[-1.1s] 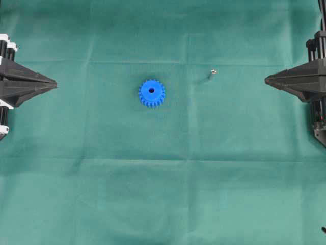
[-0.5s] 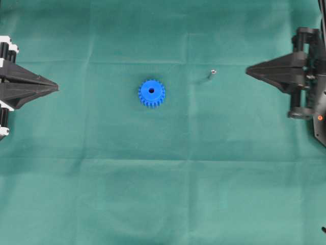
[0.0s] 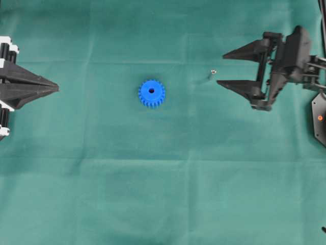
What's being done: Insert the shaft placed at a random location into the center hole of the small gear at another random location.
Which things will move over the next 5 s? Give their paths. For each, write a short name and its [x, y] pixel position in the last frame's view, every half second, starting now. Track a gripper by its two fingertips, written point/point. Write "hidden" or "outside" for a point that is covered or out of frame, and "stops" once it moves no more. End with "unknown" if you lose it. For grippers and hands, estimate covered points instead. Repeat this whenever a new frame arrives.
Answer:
small metal shaft: [212, 75] [212, 75] [211, 74] [207, 74] [196, 75] [186, 76] [169, 79] [154, 82] [151, 84] stops
right gripper: [223, 57]/[217, 82] [215, 61]/[208, 83] [213, 63]/[208, 77] [206, 67]/[204, 73] [195, 68]/[193, 74] [185, 68]/[183, 75] [167, 71]/[165, 78] [151, 74]/[150, 81] [148, 76]/[147, 83] [148, 80]/[147, 86] [147, 79]/[146, 86]

